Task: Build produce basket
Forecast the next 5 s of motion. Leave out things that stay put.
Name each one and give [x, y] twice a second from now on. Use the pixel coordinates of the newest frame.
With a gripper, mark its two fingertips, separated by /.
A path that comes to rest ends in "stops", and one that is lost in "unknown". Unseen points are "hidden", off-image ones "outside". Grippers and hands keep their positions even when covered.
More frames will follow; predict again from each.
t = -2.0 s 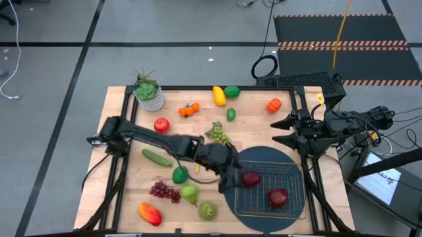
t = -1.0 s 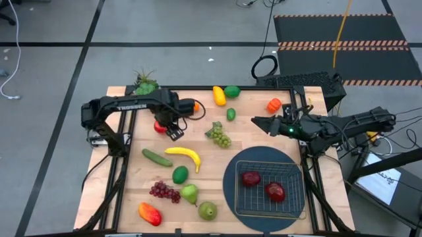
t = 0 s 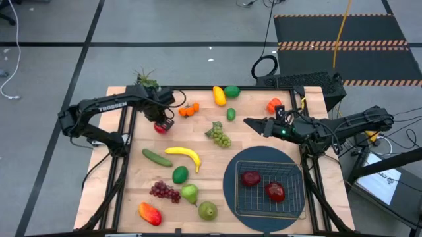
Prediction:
bright red pomegranate: [162, 126] [162, 126] [162, 126] [162, 126] [162, 126] [163, 126] [165, 126] [176, 124] [195, 131] [222, 148] [233, 157]
robot's left gripper: [158, 122]/[161, 124] [157, 124]/[160, 126] [157, 124]/[161, 127] [159, 123]/[163, 126] [159, 123]/[162, 125] [159, 124]/[160, 125] [162, 124]/[162, 124] [170, 121]/[170, 121] [188, 128]/[188, 128] [219, 148]/[219, 148] [224, 153]/[224, 153]
robot's right gripper: [244, 120]/[246, 119] [244, 120]/[246, 119] [244, 120]/[246, 119] [244, 120]/[246, 119] [244, 120]/[246, 119] [244, 120]/[246, 119] [244, 121]/[247, 119] [243, 128]/[245, 122] [243, 141]/[241, 131] [247, 153]/[242, 141] [249, 157]/[242, 143]

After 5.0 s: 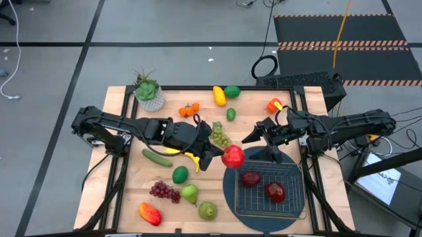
bright red pomegranate: [233, 157] [236, 152] [237, 149] [237, 148] [248, 158] [261, 170] [279, 182] [286, 178] [283, 182] stops
dark red apple: [275, 192] [275, 192] [275, 192] [275, 192] [275, 192] [275, 192] [275, 192] [275, 192] [259, 195] [253, 197] [251, 197]
robot's left gripper: [224, 153]/[224, 153] [226, 149]/[226, 149] [228, 145]/[228, 145] [228, 146]/[228, 147] [219, 139]/[223, 148] [211, 144]/[216, 150] [213, 146]/[215, 150] [212, 150]/[214, 154] [212, 153]/[213, 158] [214, 138]/[216, 141] [214, 121]/[217, 124]
robot's right gripper: [249, 157]/[242, 143] [248, 157]/[242, 143] [243, 159]/[237, 147] [243, 157]/[237, 148] [253, 161]/[247, 153] [269, 180]/[265, 172] [284, 190]/[286, 182] [291, 186]/[298, 178] [290, 187]/[299, 178] [265, 159]/[270, 156] [258, 129]/[261, 123]

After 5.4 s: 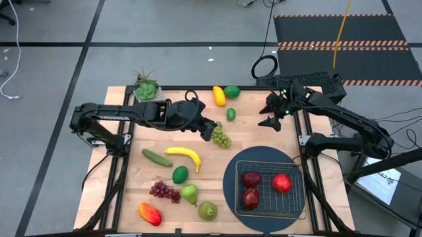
small orange pumpkin: hidden [274, 105] [274, 105] [274, 105] [274, 105] [274, 105] [274, 106] [275, 107] [276, 108] [277, 109] [288, 116]
robot's left gripper: [214, 123]/[217, 125] [215, 125]/[219, 128] [217, 119]/[220, 121] [218, 117]/[221, 119] [216, 116]/[218, 119] [212, 118]/[214, 121] [210, 114]/[212, 118] [209, 114]/[212, 118] [209, 115]/[212, 118] [211, 122]/[214, 124] [219, 132]/[222, 134]
robot's right gripper: [258, 123]/[259, 113] [266, 97]/[276, 88] [269, 98]/[282, 100] [269, 98]/[282, 105] [268, 96]/[282, 104] [268, 98]/[281, 106] [269, 100]/[280, 107] [272, 106]/[280, 111] [271, 103]/[279, 105] [275, 105]/[279, 105] [299, 123]/[294, 119]

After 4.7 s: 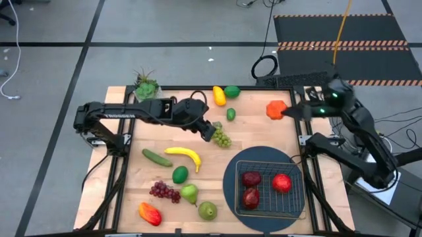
small orange pumpkin: [277, 110] [295, 119] [300, 121] [300, 119] [300, 118] [304, 120] [310, 123] [307, 121] [290, 111] [274, 100] [266, 107]
robot's left gripper: [214, 128]/[217, 130] [221, 133]/[224, 135] [221, 136]/[224, 138] [221, 135]/[224, 137] [220, 135]/[223, 137] [220, 135]/[223, 138] [220, 146]/[222, 149] [218, 154]/[220, 157] [219, 154]/[222, 157] [223, 149]/[225, 152] [224, 140]/[226, 142]
robot's right gripper: [282, 113]/[282, 111] [307, 126]/[300, 120] [308, 127]/[302, 117] [306, 127]/[303, 114] [307, 124]/[301, 116] [307, 120]/[301, 115] [323, 120]/[312, 117] [322, 134]/[314, 130] [314, 114]/[308, 108] [295, 82]/[291, 77] [265, 119]/[261, 115]

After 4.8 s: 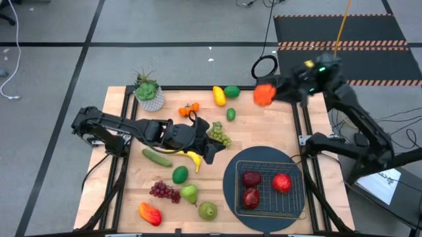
bright red pomegranate: [282, 183] [282, 181] [282, 179] [282, 176] [281, 176] [281, 175] [280, 174] [280, 176] stops
small orange pumpkin: [264, 94] [268, 126] [271, 159] [275, 191] [273, 193] [272, 196] [271, 197] [268, 196] [263, 194] stops
dark red apple: [251, 198] [251, 197] [252, 196] [253, 194] [253, 196] [254, 198] [254, 199] [251, 195] [246, 188] stops
dark purple plum: [251, 178] [251, 178] [251, 177] [252, 176] [251, 177] [250, 178] [250, 179] [250, 175] [251, 169] stops
robot's left gripper: [223, 144]/[226, 146] [224, 136]/[227, 138] [224, 131]/[227, 134] [222, 140]/[225, 143] [220, 150]/[223, 153] [218, 165]/[220, 169] [217, 168]/[220, 171] [217, 170]/[220, 173] [212, 170]/[215, 174] [206, 192]/[205, 204] [206, 208]/[205, 217]
robot's right gripper: [272, 100]/[267, 95] [273, 148]/[268, 143] [278, 183]/[276, 177] [278, 194]/[278, 186] [279, 198]/[278, 190] [266, 180]/[264, 174] [253, 171]/[253, 170] [249, 158]/[249, 158] [251, 160]/[251, 160] [250, 162]/[250, 162] [246, 167]/[246, 167]

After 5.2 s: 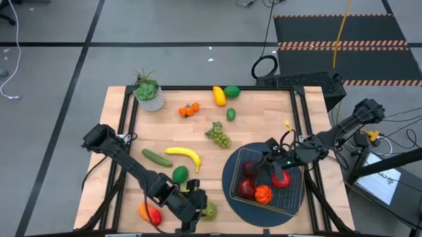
red-orange mango: [150, 214] [150, 214] [150, 214] hidden hidden hidden [194, 209] [230, 168] [258, 139] [265, 136] [266, 138]
robot's left gripper: [206, 208]/[206, 216] [174, 224]/[173, 233] [151, 215]/[142, 233] [153, 211]/[146, 227] [154, 210]/[150, 223] [165, 217]/[161, 231] [189, 207]/[189, 222] [235, 158]/[239, 168] [258, 123]/[264, 132] [266, 128]/[272, 137] [265, 128]/[273, 138]
robot's right gripper: [247, 171]/[247, 171] [252, 179]/[252, 179] [252, 179]/[252, 179] [251, 176]/[251, 176] [249, 173]/[249, 173] [250, 173]/[250, 173] [258, 166]/[258, 166] [263, 164]/[262, 161] [270, 162]/[263, 151] [274, 157]/[263, 141] [269, 149]/[263, 139]

